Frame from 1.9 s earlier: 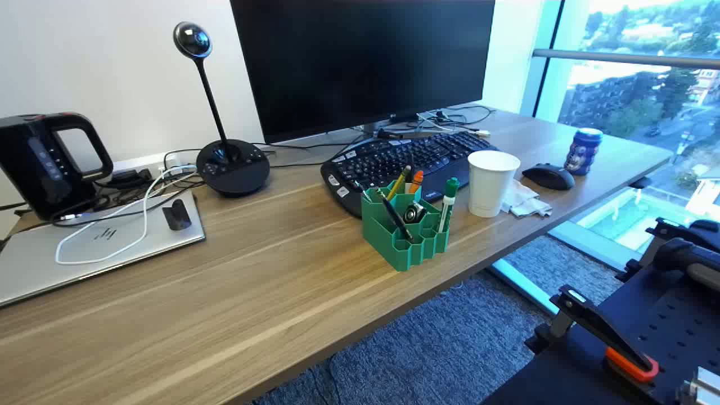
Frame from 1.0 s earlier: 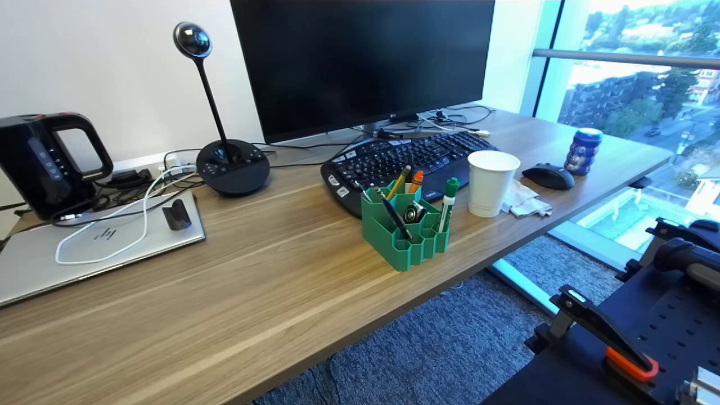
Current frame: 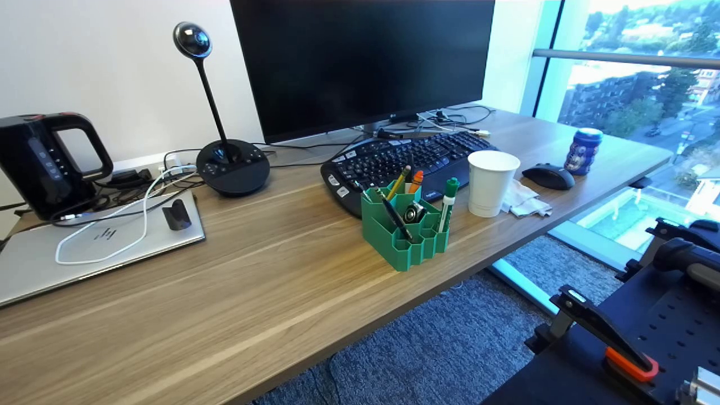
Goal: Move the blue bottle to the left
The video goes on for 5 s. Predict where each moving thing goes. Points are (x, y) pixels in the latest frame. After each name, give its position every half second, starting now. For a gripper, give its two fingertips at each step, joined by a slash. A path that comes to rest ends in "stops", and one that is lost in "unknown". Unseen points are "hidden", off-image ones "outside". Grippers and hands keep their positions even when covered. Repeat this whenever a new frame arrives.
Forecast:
gripper: outside outside outside outside outside outside (662, 39)/(613, 52) (639, 53)/(589, 63) (645, 40)/(586, 47) (650, 37)/(590, 43) (652, 39)/(593, 45)

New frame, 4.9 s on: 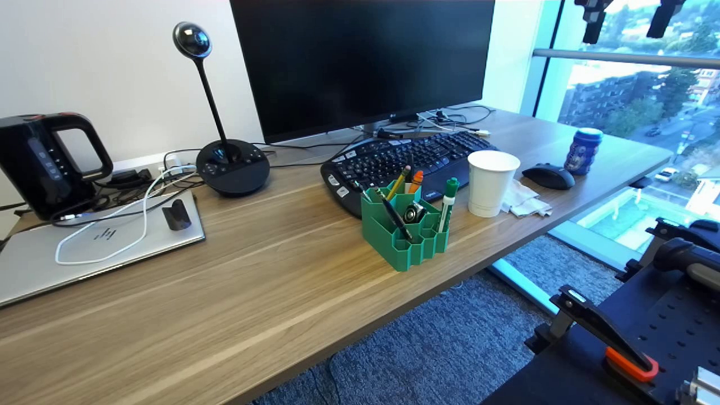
gripper: (651, 38)/(592, 44) (668, 37)/(611, 44) (687, 39)/(629, 47) (682, 50)/(626, 59) (656, 61)/(604, 67) (645, 66)/(595, 71) (645, 67)/(595, 72) (639, 75)/(590, 80) (637, 91)/(589, 96) (645, 107)/(596, 112) (639, 120)/(592, 126)

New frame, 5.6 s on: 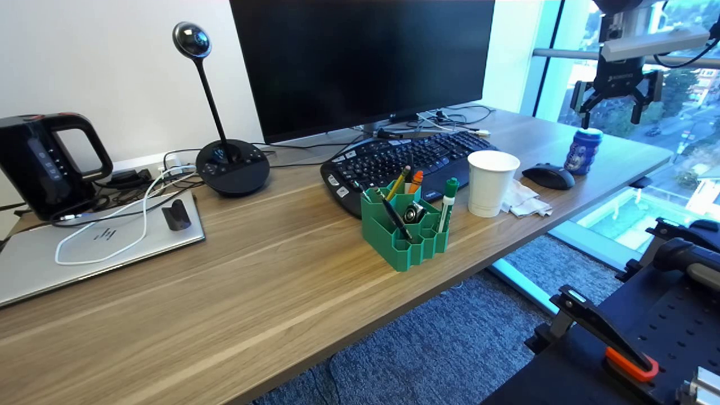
blue bottle: (583, 152) (583, 152) (583, 152) (583, 152) (583, 152) (583, 151) (584, 151) (584, 142) (587, 134) (586, 128) (585, 123)
gripper: (633, 123)/(586, 129) (619, 119)/(574, 123) (613, 126)/(570, 130) (611, 131)/(568, 135) (608, 136)/(569, 140) (602, 139)/(575, 142) (602, 138)/(575, 141) (599, 133)/(572, 136) (612, 115)/(583, 121) (614, 103)/(583, 110) (606, 101)/(577, 108)

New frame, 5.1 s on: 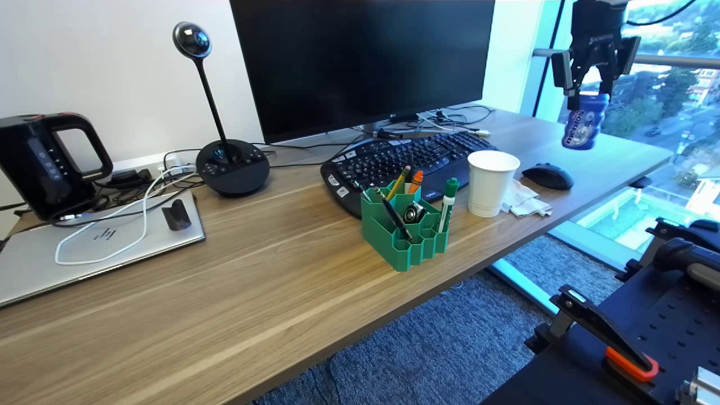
blue bottle: (585, 121) (563, 134) (544, 146) (537, 152) (535, 159) (535, 164) (538, 170) (540, 177) (534, 179) (529, 179) (521, 177)
gripper: (603, 103)/(575, 110) (579, 115)/(553, 121) (560, 127)/(535, 134) (552, 135)/(529, 141) (550, 141)/(526, 147) (550, 146)/(526, 153) (553, 153)/(529, 160) (556, 159)/(531, 166) (553, 162)/(529, 169) (548, 163)/(522, 168) (538, 161)/(512, 166)

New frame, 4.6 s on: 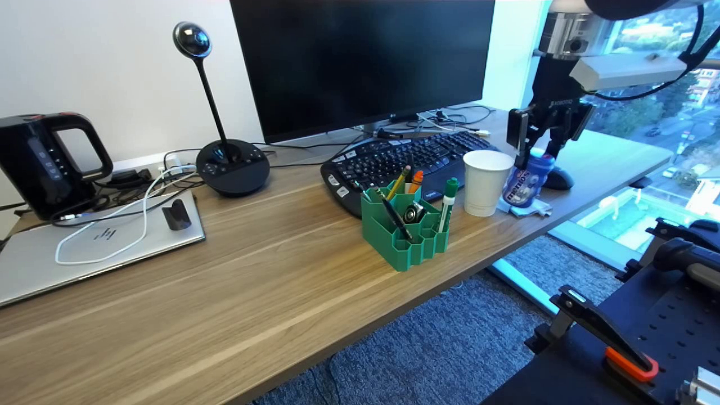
blue bottle: (528, 179) (520, 177) (523, 180) (532, 188) (531, 191) stops
gripper: (546, 162)/(520, 168) (537, 161)/(511, 166) (541, 163)/(514, 169) (549, 170)/(522, 176) (551, 177)/(524, 183) (549, 177)/(522, 184) (562, 171)/(517, 181) (570, 161)/(523, 171) (576, 140)/(526, 148) (608, 121)/(554, 133) (653, 88)/(597, 103)

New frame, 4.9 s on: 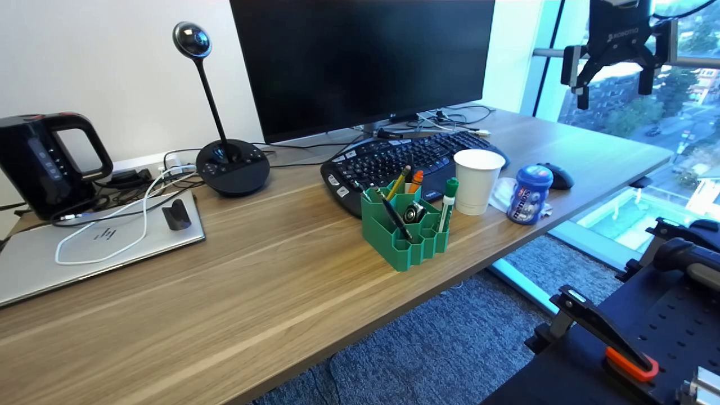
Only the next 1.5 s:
gripper: (642, 95)/(585, 109) (672, 80)/(624, 97) (655, 80)/(621, 94) (614, 86)/(582, 96)

